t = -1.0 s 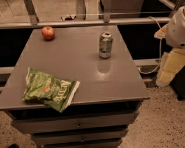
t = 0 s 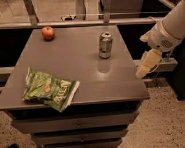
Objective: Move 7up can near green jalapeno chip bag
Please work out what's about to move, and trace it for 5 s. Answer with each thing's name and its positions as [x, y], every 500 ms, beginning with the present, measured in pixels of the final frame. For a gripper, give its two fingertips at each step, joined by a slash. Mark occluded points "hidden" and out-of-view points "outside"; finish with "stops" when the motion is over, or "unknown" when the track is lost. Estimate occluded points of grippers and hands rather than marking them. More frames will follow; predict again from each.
7up can: [106, 45] [106, 45] [106, 45] [106, 45] [105, 46] [104, 46] [102, 44] [101, 43] [94, 45] [84, 52] [74, 59]
robot gripper with yellow fingers: [139, 76]/[140, 39] [128, 68]/[133, 37] [117, 60]/[125, 34] [108, 54]/[118, 32] [102, 51]/[110, 35] [98, 47]/[103, 37] [96, 46]/[101, 36] [95, 44]/[99, 35] [88, 47]/[92, 37] [77, 54]/[81, 43] [67, 61]/[71, 50]

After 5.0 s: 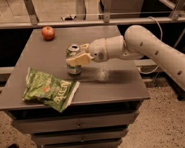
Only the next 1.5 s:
7up can: [74, 59] [73, 61] [73, 62] [72, 63]
robot gripper with yellow fingers: [67, 61]/[71, 50] [67, 64]/[71, 52] [67, 67]/[71, 54] [66, 69]/[71, 55]

